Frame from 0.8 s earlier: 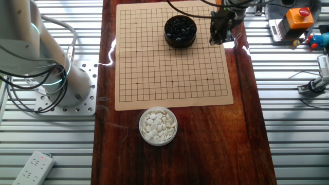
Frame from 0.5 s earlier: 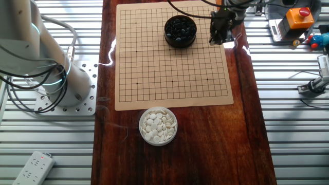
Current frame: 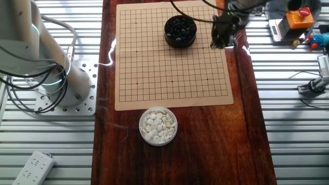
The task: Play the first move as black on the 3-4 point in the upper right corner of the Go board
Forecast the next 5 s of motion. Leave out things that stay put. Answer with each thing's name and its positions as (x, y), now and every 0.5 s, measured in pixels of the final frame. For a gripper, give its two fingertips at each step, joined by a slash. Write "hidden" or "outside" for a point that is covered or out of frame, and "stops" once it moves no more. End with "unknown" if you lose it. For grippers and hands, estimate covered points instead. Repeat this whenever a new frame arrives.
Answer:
black Go stone: (212, 46) (220, 66) (219, 73) (217, 77) (215, 79) (213, 81) (213, 83) stops
gripper: (213, 48)/(214, 49) (221, 68)/(221, 69) (220, 75)/(220, 76) (218, 78)/(218, 79) (214, 80)/(215, 81) (213, 83)/(213, 84) (213, 84)/(213, 85) (211, 83)/(212, 84) stops

